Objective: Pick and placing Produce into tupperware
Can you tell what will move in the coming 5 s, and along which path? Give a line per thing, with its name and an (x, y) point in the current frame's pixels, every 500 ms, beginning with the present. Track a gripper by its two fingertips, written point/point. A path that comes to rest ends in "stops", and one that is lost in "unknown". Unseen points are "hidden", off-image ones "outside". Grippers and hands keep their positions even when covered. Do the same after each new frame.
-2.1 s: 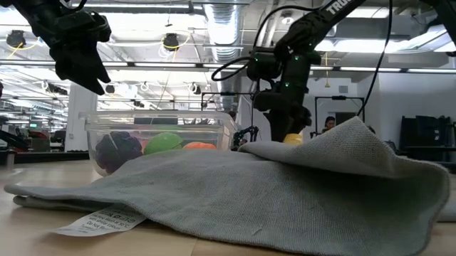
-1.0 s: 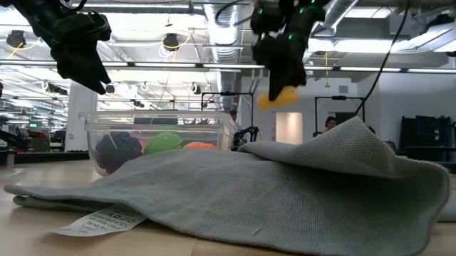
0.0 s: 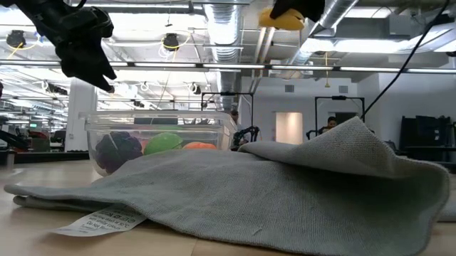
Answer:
yellow toy banana bunch: (281, 19) (270, 14) (260, 13) (249, 24) (212, 49) (182, 84) (190, 105) (192, 125) (194, 132) (193, 136) (193, 137)
robot's left gripper: (110, 90)/(114, 79) (111, 89)/(115, 78) (112, 84)/(116, 72) (115, 76)/(119, 62) (119, 73)/(126, 56) (119, 65)/(122, 46) (109, 59)/(111, 41) (108, 59)/(109, 41) (108, 60)/(110, 41) (108, 60)/(110, 42) (106, 63)/(108, 46)
robot's right gripper: (273, 18)/(277, 28) (262, 8)/(267, 20) (246, 8)/(253, 25) (235, 12)/(243, 29) (196, 46)/(206, 65) (154, 72)/(169, 91) (171, 98)/(188, 114) (175, 107)/(194, 123) (170, 100)/(193, 120) (183, 68)/(203, 88) (230, 22)/(245, 39)

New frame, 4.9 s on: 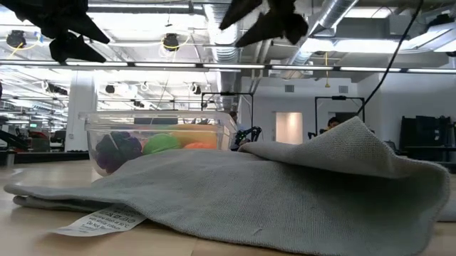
robot's left gripper: (106, 62)/(109, 45) (104, 65)/(108, 51) (104, 66)/(108, 53) (107, 80)/(114, 70) (108, 93)/(113, 88) (120, 117)/(126, 116) (131, 116)/(134, 119) (130, 129)/(136, 132) (136, 135)/(143, 136) (128, 137)/(134, 137) (127, 138)/(134, 137)
robot's right gripper: (221, 30)/(237, 48) (261, 16)/(274, 31) (298, 34)/(309, 39) (313, 44)/(320, 52) (297, 43)/(308, 56) (298, 54)/(310, 64) (304, 62)/(316, 69) (310, 69)/(321, 74) (311, 70)/(322, 75) (311, 70)/(322, 75) (308, 67)/(319, 73)

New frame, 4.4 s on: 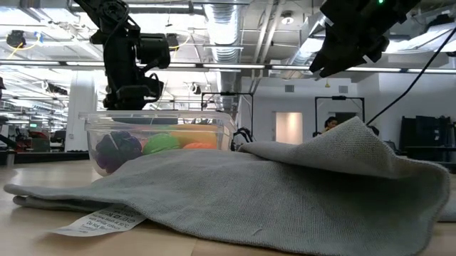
red toy bell pepper: (140, 144) (140, 144) (140, 144) (140, 144) (140, 144) (140, 144) (140, 144) (140, 144) (135, 136) (136, 108) (141, 86)
robot's left gripper: (128, 137)/(134, 137) (128, 138)/(134, 136) (129, 138)/(135, 136) (126, 138)/(135, 136) (121, 155)/(129, 155) (127, 159)/(136, 159) (127, 159)/(134, 159) (127, 159)/(133, 159) (123, 152)/(129, 151) (134, 115)/(141, 110) (138, 94)/(144, 85)
robot's right gripper: (311, 70)/(322, 75) (308, 67)/(319, 73) stops

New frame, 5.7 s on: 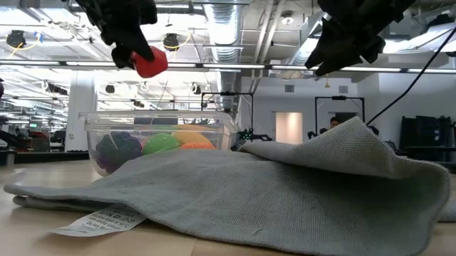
red toy bell pepper: (149, 62) (147, 53) (150, 75) (155, 91) (156, 100) (150, 108) (143, 119) (139, 126) stops
robot's left gripper: (153, 75)/(152, 60) (154, 67)/(147, 49) (158, 90)/(146, 71) (166, 113)/(154, 95) (163, 116)/(151, 100) (154, 125)/(137, 112) (161, 123)/(144, 111) (165, 123)/(144, 108) (183, 101)/(168, 84) (163, 103)/(158, 97) (142, 121)/(155, 116)

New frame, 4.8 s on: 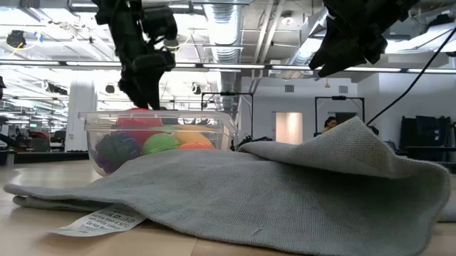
robot's left gripper: (149, 114)/(157, 110) (144, 135)/(159, 126) (152, 141)/(172, 130) (151, 142)/(176, 132) (153, 151)/(178, 141) (153, 152)/(178, 145) (154, 159)/(180, 153) (170, 151)/(191, 146) (176, 149)/(197, 142) (168, 148)/(189, 141) (161, 134)/(184, 128)
robot's right gripper: (311, 68)/(320, 75) (310, 70)/(320, 76) (315, 72)/(324, 77) (317, 74)/(324, 78) (318, 76)/(325, 79) (319, 76)/(325, 79) (318, 76)/(325, 79) (320, 78)/(327, 80) (321, 78)/(327, 81) (325, 80)/(330, 82) (326, 81)/(332, 83)

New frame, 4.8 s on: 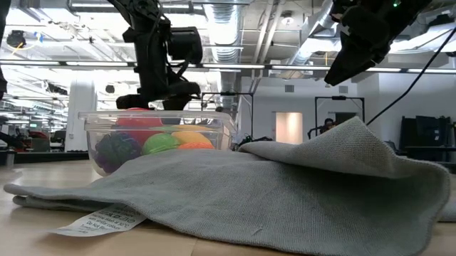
robot's left gripper: (152, 138)/(174, 136) (171, 133)/(194, 122) (162, 135)/(184, 128) (158, 136)/(186, 128) (167, 134)/(196, 125) (166, 139)/(194, 131) (168, 150)/(197, 144) (174, 155)/(203, 148) (173, 157)/(203, 151) (173, 158)/(201, 153) (173, 158)/(199, 153)

